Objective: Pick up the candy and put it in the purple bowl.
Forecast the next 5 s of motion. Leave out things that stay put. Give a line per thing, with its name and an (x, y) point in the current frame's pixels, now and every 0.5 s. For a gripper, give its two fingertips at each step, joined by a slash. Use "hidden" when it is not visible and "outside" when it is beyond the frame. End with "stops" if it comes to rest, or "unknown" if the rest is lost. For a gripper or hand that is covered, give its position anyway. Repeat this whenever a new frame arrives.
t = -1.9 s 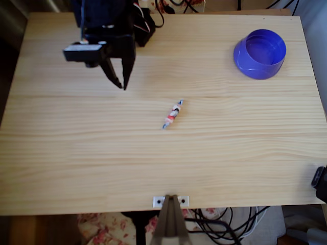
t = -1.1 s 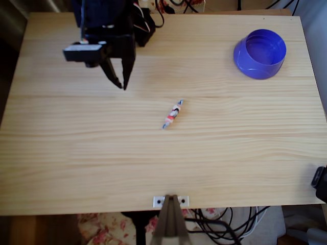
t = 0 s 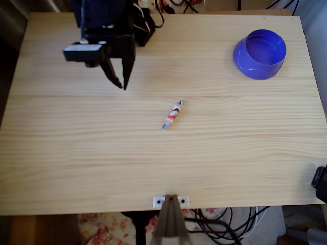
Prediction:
gripper: (124, 89)/(124, 89) (124, 89)/(124, 89) (124, 89)/(124, 89) (124, 89)/(124, 89) (124, 89)/(124, 89) (127, 89)/(125, 89) (129, 88)/(129, 88) (158, 85)/(158, 85) (168, 88)/(168, 88) (175, 90)/(171, 89) (176, 92)/(176, 92)

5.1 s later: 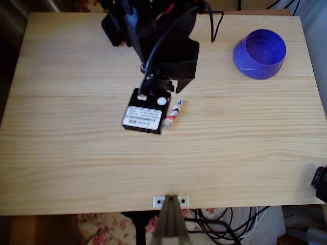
wrapped candy: (173, 114) (173, 114) (173, 114) (173, 114) (173, 114) (173, 114) (173, 114) (173, 114) (173, 114) (173, 113) (171, 108)
gripper: (176, 92)/(176, 92) (174, 97)/(168, 95) (189, 96)/(182, 92) (183, 86)/(177, 82) (185, 90)/(176, 84) (182, 109)/(173, 103) (181, 114)/(172, 108) (182, 117)/(173, 111) (181, 114)/(173, 107) (181, 114)/(178, 111) (176, 108)/(173, 105)

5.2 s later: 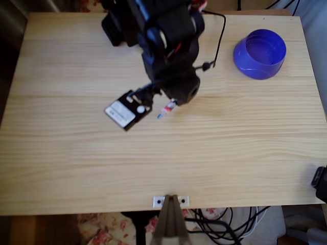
wrapped candy: (170, 106) (190, 80) (229, 39) (259, 6) (272, 12) (273, 27) (267, 41) (261, 55) (260, 58) stops
gripper: (178, 102)/(175, 99) (201, 73)/(195, 73) (236, 29)/(230, 34) (259, 3)/(257, 9) (264, 22)/(262, 27) (282, 19)/(280, 24) (286, 20)/(284, 26) (280, 29)/(276, 38) (253, 62)/(253, 62) (177, 98)/(177, 98) (141, 103)/(141, 103)

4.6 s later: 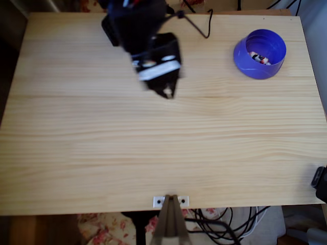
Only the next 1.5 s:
gripper: (164, 101)/(164, 101) (138, 102)/(138, 102) (131, 98)/(131, 98) (131, 98)/(131, 98)

